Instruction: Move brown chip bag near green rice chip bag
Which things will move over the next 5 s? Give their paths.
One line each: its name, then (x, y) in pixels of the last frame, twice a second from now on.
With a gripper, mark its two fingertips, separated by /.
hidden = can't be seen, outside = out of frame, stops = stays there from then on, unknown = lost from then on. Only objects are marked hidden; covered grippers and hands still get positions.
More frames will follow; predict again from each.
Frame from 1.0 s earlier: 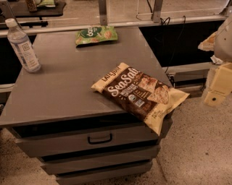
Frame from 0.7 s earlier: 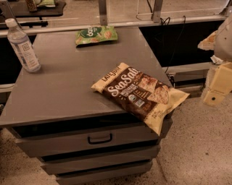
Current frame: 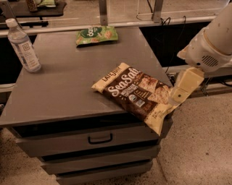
brown Sea Salt chip bag: (140, 94) (140, 94) (140, 94) (141, 92) (148, 87) (157, 81) (160, 74) (161, 66) (165, 52) (164, 39) (159, 34)
robot gripper with yellow fingers: (173, 103)/(178, 55) (158, 101)/(168, 64) (148, 101)/(161, 72) (149, 94)/(155, 81) (155, 85)/(159, 78) (163, 75)/(166, 71) (166, 67)/(169, 64) (167, 60)/(170, 57) (170, 46)/(173, 43) (168, 32)/(171, 31) (163, 27)/(165, 26)

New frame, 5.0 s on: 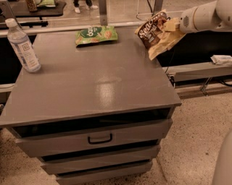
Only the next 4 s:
brown Sea Salt chip bag: (159, 34) (150, 35) (143, 35) (137, 35) (133, 35) (132, 36) stops
robot gripper with yellow fingers: (163, 27)/(165, 26) (152, 28)/(154, 28) (144, 29)/(146, 29) (137, 30)/(139, 30) (132, 30)/(135, 31) (127, 29)/(136, 35) (123, 28)/(138, 37) (133, 29)/(147, 36) (151, 34)/(162, 34)

